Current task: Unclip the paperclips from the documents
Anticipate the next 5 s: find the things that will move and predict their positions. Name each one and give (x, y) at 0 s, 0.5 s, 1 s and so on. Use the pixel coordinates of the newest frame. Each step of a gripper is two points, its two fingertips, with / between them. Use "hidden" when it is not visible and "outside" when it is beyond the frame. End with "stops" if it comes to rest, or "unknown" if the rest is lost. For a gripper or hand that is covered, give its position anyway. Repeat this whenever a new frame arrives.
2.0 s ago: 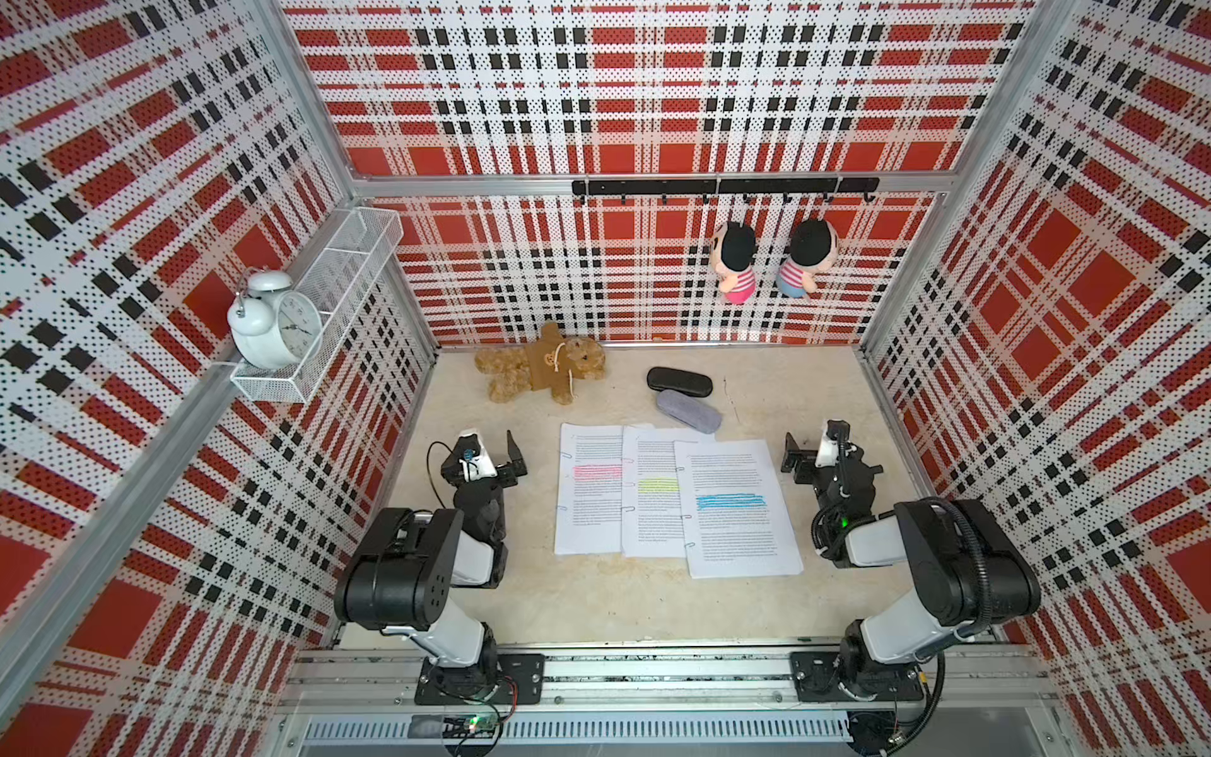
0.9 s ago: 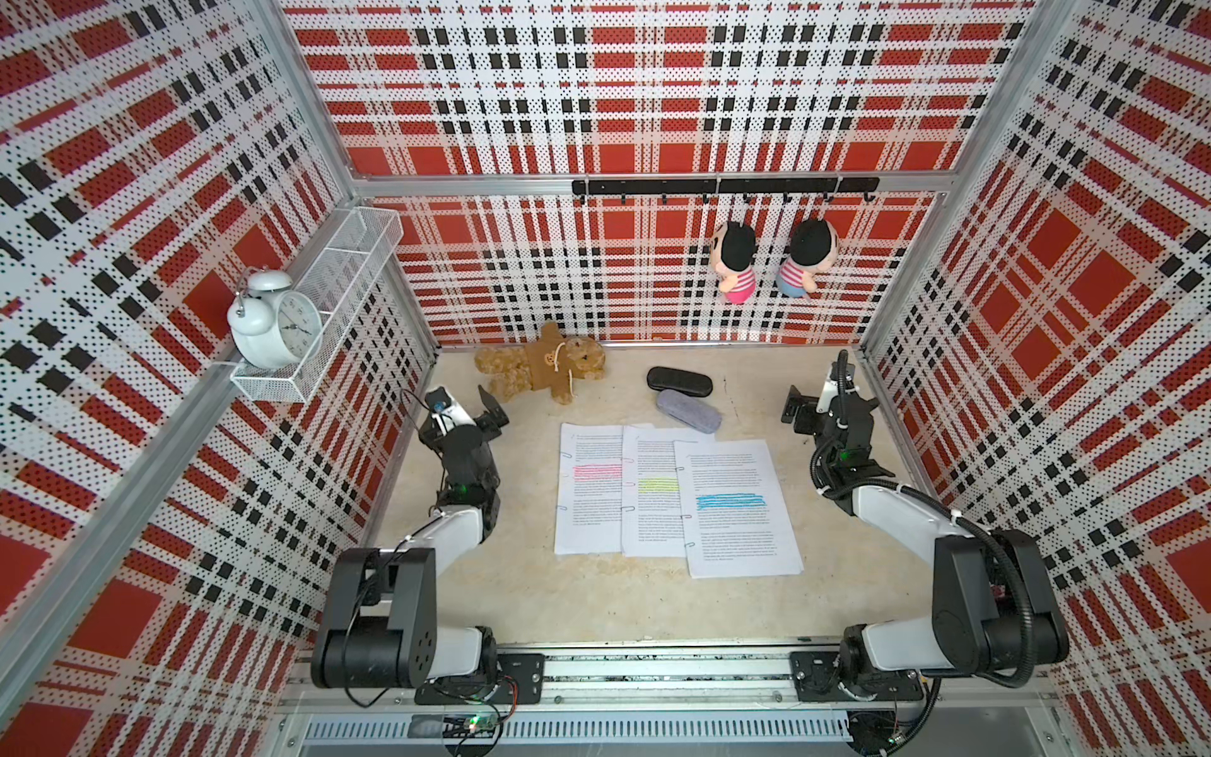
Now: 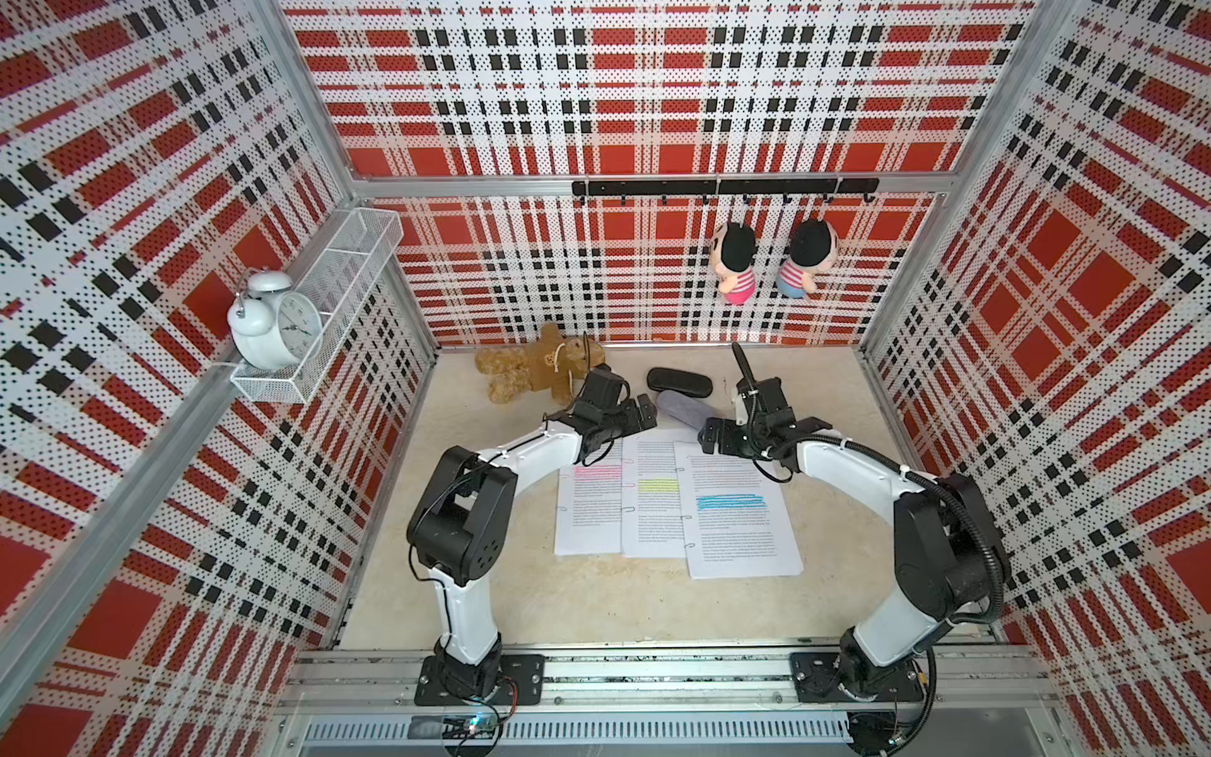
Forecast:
yellow-highlighted document: (672, 492) (672, 491) (673, 489) (675, 489) (682, 495) (686, 500) (687, 500) (678, 490) (664, 475) (649, 460) (638, 443)
blue paperclip: (628, 509) (631, 509) (634, 509) (637, 511) (646, 519) (651, 528) (649, 526) (641, 514) (631, 500) (621, 486) (605, 475)
robot's left gripper: (619, 423)/(657, 410) (619, 448)/(652, 431) (624, 447)/(651, 430) (639, 456)/(654, 442) (639, 462)/(655, 442) (647, 469)/(655, 451) (646, 468)/(654, 459) (640, 466)/(641, 466) (641, 445)/(642, 445) (633, 413)/(635, 412) (632, 399)/(633, 399)
robot's right gripper: (698, 437)/(739, 443) (695, 465)/(731, 471) (687, 467)/(718, 475) (686, 466)/(716, 474) (686, 465)/(716, 474) (684, 466)/(715, 475) (683, 468)/(715, 477) (684, 472)/(715, 482) (683, 475)/(716, 483) (659, 452)/(687, 458) (663, 446)/(681, 432)

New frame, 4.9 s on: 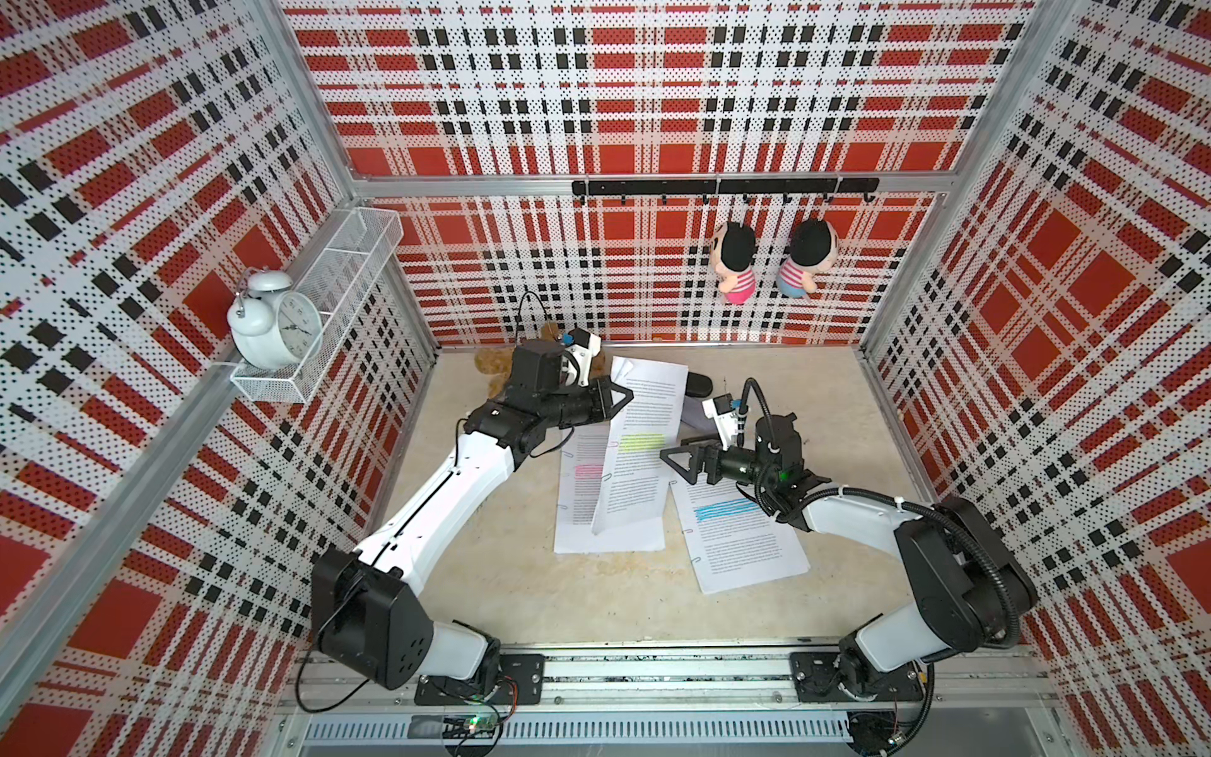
yellow-highlighted document: (638, 445) (638, 435) (636, 426) (643, 432) (647, 435) (649, 445) (655, 437) (652, 436) (649, 434) (647, 431) (649, 421)
blue paperclip: (607, 477) (596, 469) (588, 462) (596, 474) (600, 481) (604, 488) (609, 473) (607, 471) (605, 469) (604, 466) (604, 459)
robot's left gripper: (633, 397)/(634, 397) (632, 388)/(633, 388) (615, 385)/(616, 385) (609, 389)/(621, 387) (612, 385)/(613, 385) (609, 390)/(610, 390) (596, 391)/(607, 387) (593, 383)/(607, 378) (590, 385)/(611, 378) (588, 382)/(606, 375) (602, 379)/(605, 376)
robot's right gripper: (662, 454)/(681, 444) (658, 430)/(668, 410) (665, 416)/(665, 400) (668, 407)/(668, 406) (675, 412)/(674, 404) (680, 411)/(680, 408) (681, 411)/(681, 410) (684, 409)/(684, 408) (682, 403)/(682, 403) (663, 399)/(662, 399) (661, 383)/(661, 382)

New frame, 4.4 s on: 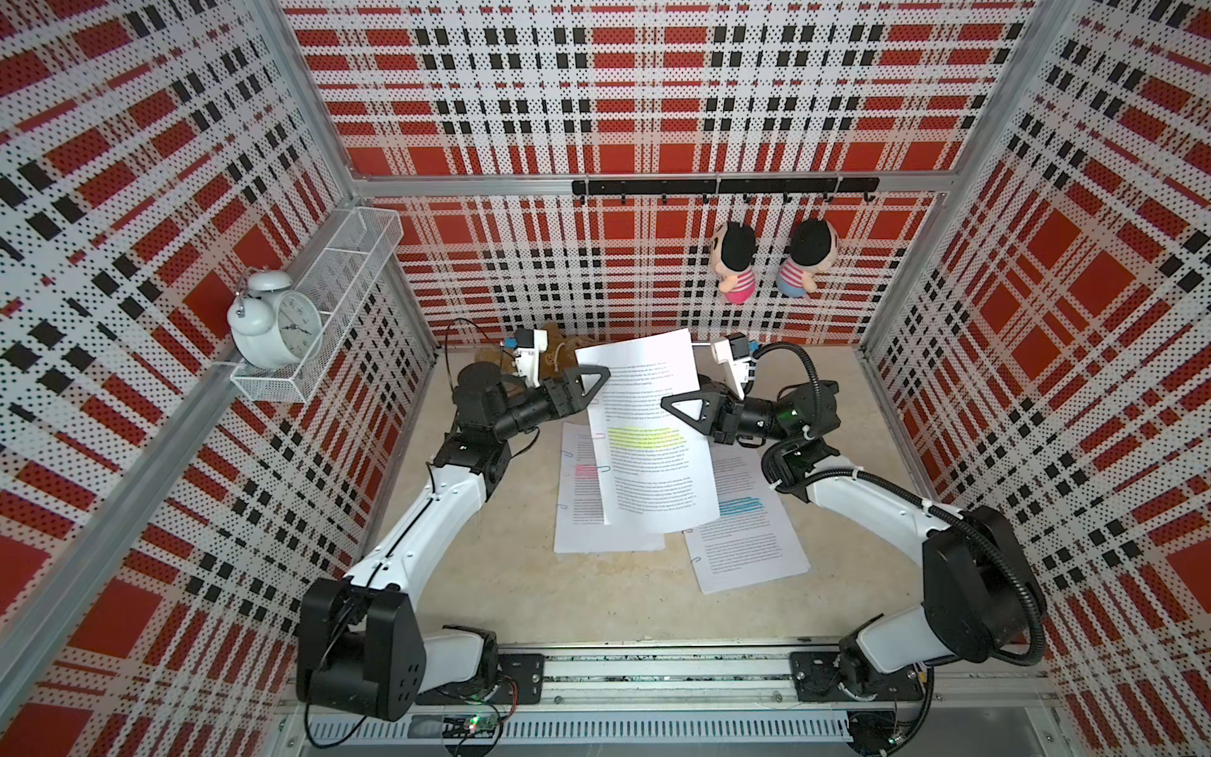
yellow-highlighted document: (647, 433) (649, 423) (650, 413) (650, 407) (647, 419) (647, 433) (648, 438) (664, 431) (673, 432) (658, 437) (643, 428)
blue paperclip: (604, 467) (604, 461) (604, 454) (602, 450) (595, 461) (592, 475) (595, 477) (617, 458) (637, 450) (620, 462) (594, 464)
robot's left gripper: (588, 381)/(608, 374) (601, 379)/(607, 375) (596, 379)/(597, 378) (596, 377)/(596, 377) (592, 386)/(592, 386) (588, 400)/(589, 400) (587, 406)/(587, 406) (555, 396)/(558, 393) (551, 402)/(552, 401) (543, 400)/(564, 385) (600, 381)/(605, 373)
robot's right gripper: (662, 401)/(662, 401) (663, 383)/(662, 382) (678, 371)/(678, 370) (678, 374)/(677, 374) (680, 386)/(680, 385) (678, 398)/(678, 397) (678, 405)/(678, 405) (692, 399)/(691, 398) (686, 404)/(686, 403) (659, 412)/(658, 412) (655, 402)/(654, 401)

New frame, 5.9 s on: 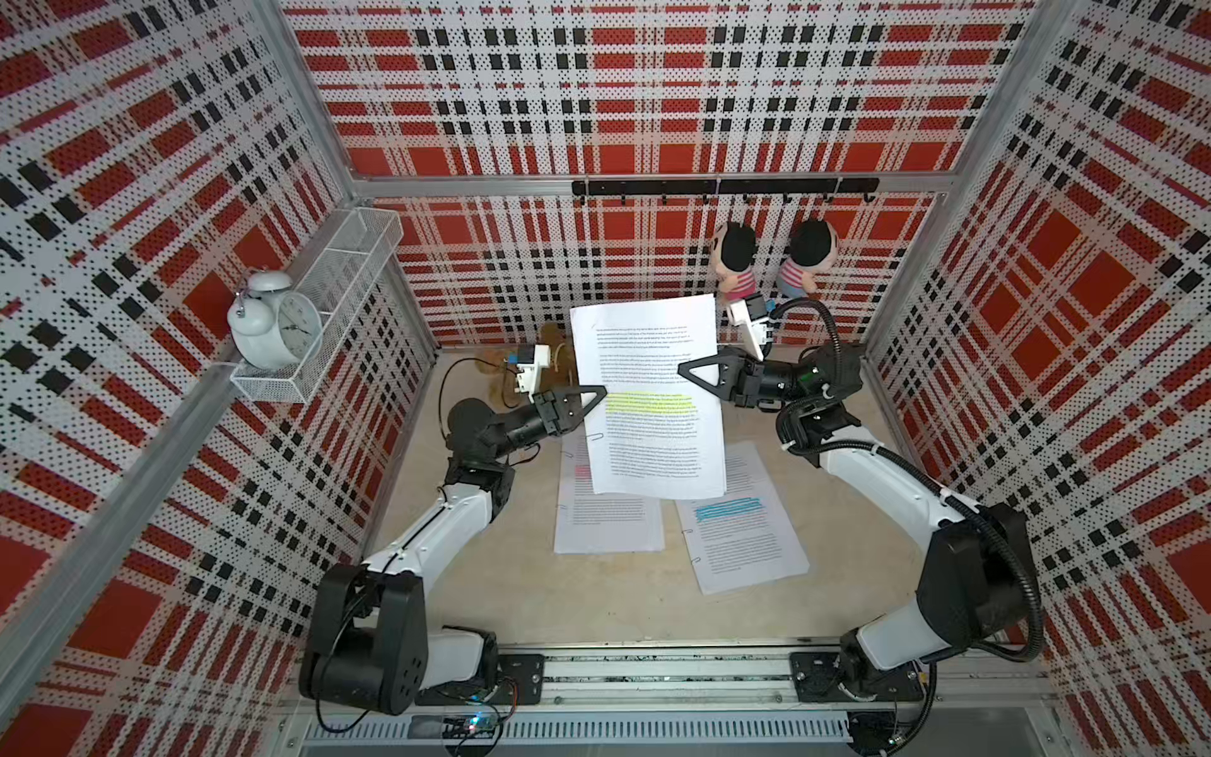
yellow-highlighted document: (649, 399) (650, 403) (651, 413) (650, 429) (649, 435) (649, 440) (665, 439) (704, 431) (692, 439) (647, 458) (632, 462)
blue paperclip: (596, 439) (591, 438) (587, 442) (584, 453) (583, 459) (583, 462) (583, 464) hidden hidden (611, 467) hidden
robot's left gripper: (605, 393)/(605, 391) (601, 393)/(601, 393) (596, 402)/(596, 402) (595, 413)/(595, 413) (594, 418)/(594, 418) (593, 421)/(593, 421) (588, 420)/(589, 420) (545, 405)/(546, 405) (528, 434)/(529, 434) (516, 487)/(523, 480) (512, 456)/(538, 426)
robot's right gripper: (680, 368)/(679, 367) (682, 367)/(681, 366) (691, 387)/(691, 387) (692, 402)/(692, 402) (693, 411)/(693, 411) (695, 419)/(695, 418) (696, 420)/(696, 420) (724, 403)/(724, 402) (701, 413)/(701, 413) (658, 437)/(659, 436) (633, 435)/(634, 435)

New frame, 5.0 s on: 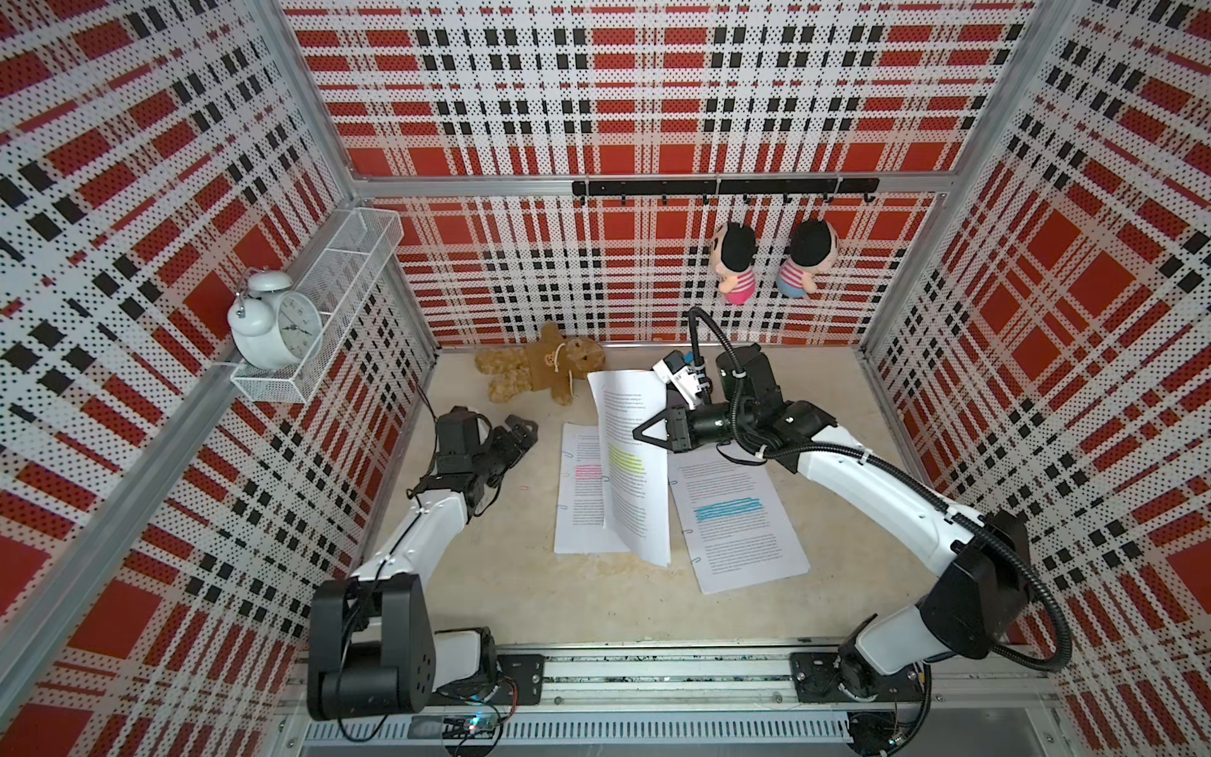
yellow-highlighted document: (632, 462) (608, 450) (615, 425) (624, 400) (629, 403) (630, 402) (616, 391) (614, 386) (615, 384) (627, 372) (634, 369)
blue paperclip: hidden (572, 470) (573, 450) (571, 431) (571, 435) (568, 435) (562, 426) (560, 424) (560, 424) (570, 413) (575, 408)
robot's left gripper: (512, 456)/(538, 426) (582, 390)/(586, 375) (596, 388)/(583, 377) (598, 391)/(597, 390) (599, 394)/(593, 388) (592, 388)/(591, 388) (573, 372)/(573, 372) (573, 373)/(573, 372) (574, 375)/(572, 373) (580, 387)/(577, 383) (582, 389)/(581, 389)
robot's right gripper: (633, 435)/(634, 435) (608, 417)/(608, 417) (621, 396)/(622, 396) (656, 365)/(656, 365) (661, 371)/(661, 371) (665, 373)/(665, 373) (647, 393)/(652, 394) (651, 370)/(654, 369) (656, 368)/(656, 368) (671, 349)/(672, 349) (674, 347)/(675, 346)

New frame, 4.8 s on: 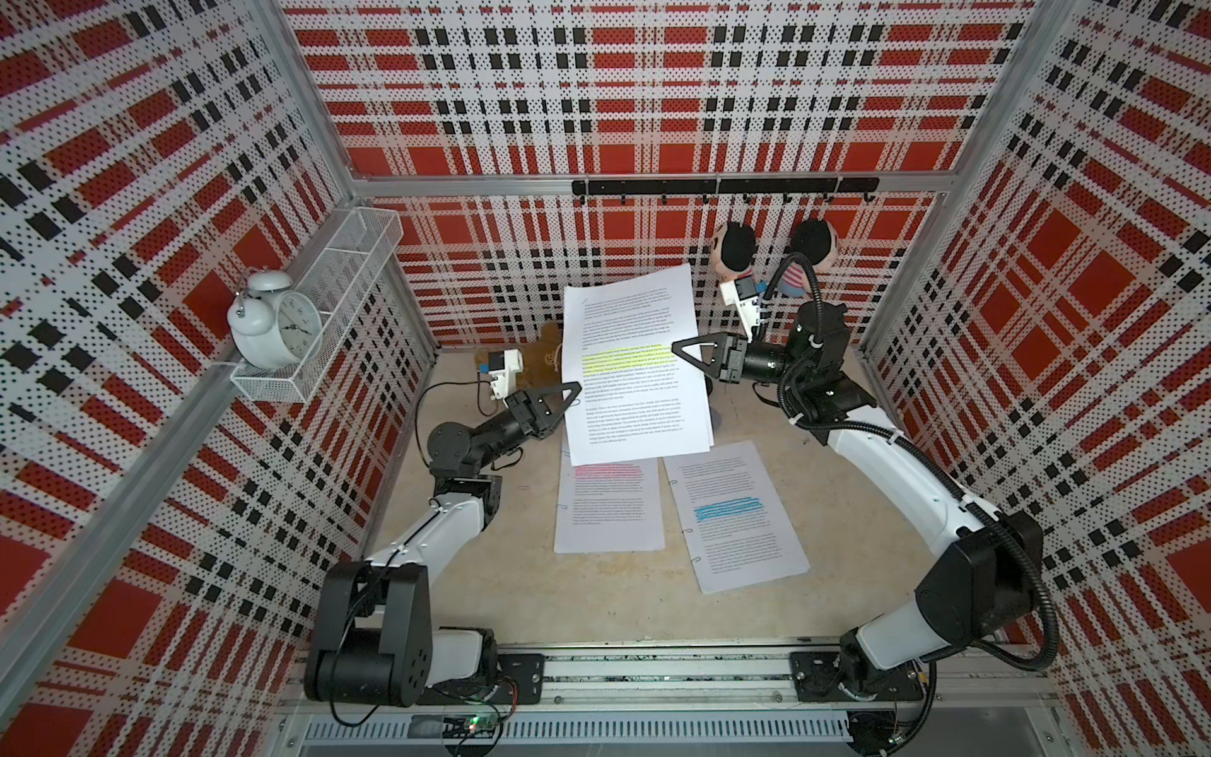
yellow-highlighted document: (634, 365) (634, 374) (635, 380) (654, 374) (701, 351) (675, 356) (648, 361) (637, 366) (632, 371) (634, 380) (634, 388)
robot's left gripper: (581, 388)/(581, 387) (577, 393)/(577, 393) (577, 403)/(577, 403) (572, 406)/(572, 405) (574, 412)/(571, 402) (596, 408)/(584, 393) (597, 406)/(587, 396) (588, 400)/(588, 400) (582, 405)/(582, 405) stops
robot's right gripper: (674, 347)/(674, 347) (676, 353)/(676, 353) (679, 367)/(679, 367) (688, 361)/(688, 361) (699, 344)/(699, 344) (649, 352)/(649, 352) (680, 351)/(680, 351) (680, 354)/(680, 353) (680, 363)/(680, 363) (682, 374)/(682, 374) (684, 380)/(684, 380)

